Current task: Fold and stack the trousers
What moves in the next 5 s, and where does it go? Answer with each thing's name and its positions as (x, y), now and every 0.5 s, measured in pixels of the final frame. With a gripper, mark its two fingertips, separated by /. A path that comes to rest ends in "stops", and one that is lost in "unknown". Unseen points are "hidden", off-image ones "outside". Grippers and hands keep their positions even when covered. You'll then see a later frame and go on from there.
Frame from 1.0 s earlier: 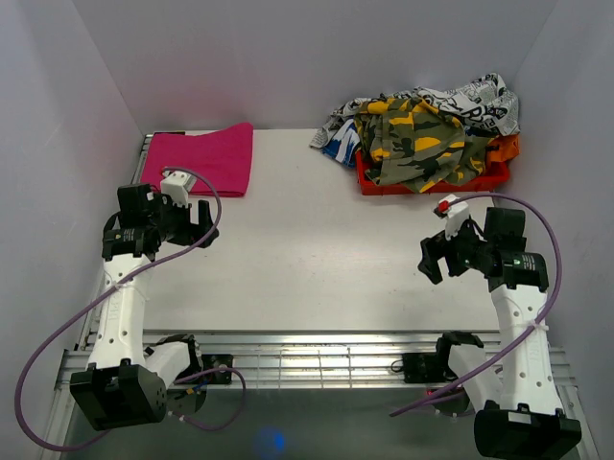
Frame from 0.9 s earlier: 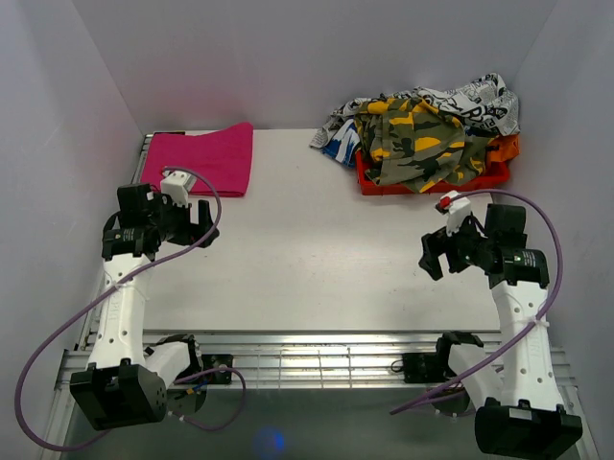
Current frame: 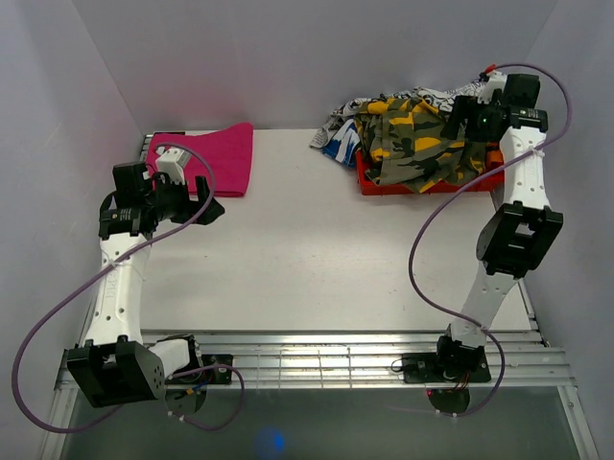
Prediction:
green and yellow camouflage trousers: (422, 143) (422, 143) (418, 131) (443, 96) (446, 107) (423, 224) (389, 267) (379, 256) (378, 253) (377, 253) (370, 256)
robot's left gripper: (197, 205)/(223, 209) (197, 205)/(223, 208) (194, 198)/(221, 201) (190, 192)/(218, 194) (185, 190)/(214, 190) (183, 188)/(213, 190) (191, 197)/(219, 202) (211, 208)/(232, 217) (258, 227)/(274, 246) (309, 261)/(324, 277) (296, 226)/(296, 226)
robot's right gripper: (441, 134)/(467, 136) (422, 153)/(437, 156) (432, 107)/(432, 107) (462, 44)/(462, 44) (481, 30)/(481, 30) (434, 178)/(434, 178) (338, 246)/(352, 238) (348, 216)/(367, 198) (422, 252)/(449, 238) (433, 272)/(458, 265) (438, 262)/(443, 261)

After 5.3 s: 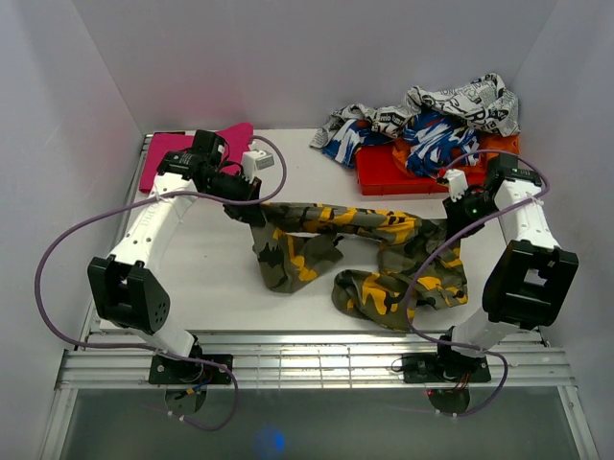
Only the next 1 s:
green and yellow camouflage trousers: (366, 257) (362, 234) (362, 230)
robot's left gripper: (264, 222)/(264, 222) (250, 182)/(256, 184) (249, 206)/(265, 220)
robot's right gripper: (449, 238)/(450, 238) (445, 220)/(446, 218) (452, 210)/(475, 196)

